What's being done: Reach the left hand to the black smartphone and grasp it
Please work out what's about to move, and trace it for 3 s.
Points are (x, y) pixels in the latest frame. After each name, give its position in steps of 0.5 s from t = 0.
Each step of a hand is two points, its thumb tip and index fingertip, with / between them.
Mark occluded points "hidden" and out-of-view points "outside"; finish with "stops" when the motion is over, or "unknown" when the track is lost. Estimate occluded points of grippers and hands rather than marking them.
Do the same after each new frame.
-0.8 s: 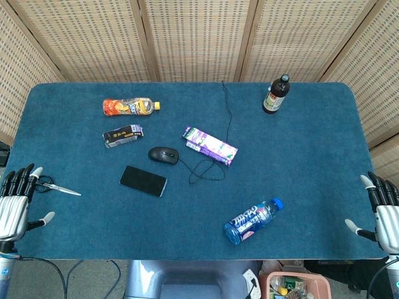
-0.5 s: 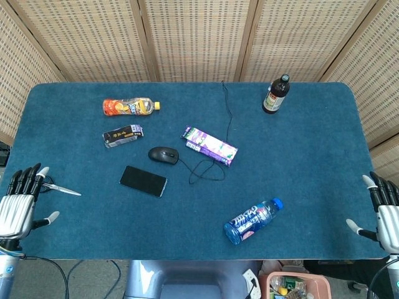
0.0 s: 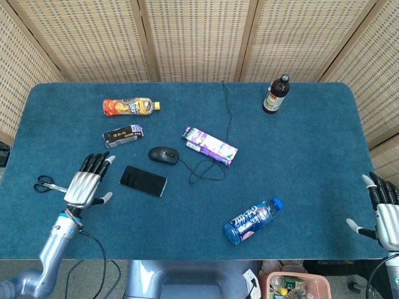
black smartphone: (143, 181) (143, 181) (143, 181) (144, 181) (139, 186) (134, 191) (132, 193)
left robot hand: (111, 194)/(114, 156) (133, 190)/(141, 164) (137, 192)/(146, 169) (140, 192)/(148, 171) (136, 192)/(144, 178) (133, 193)/(140, 183) (130, 196)/(137, 183)

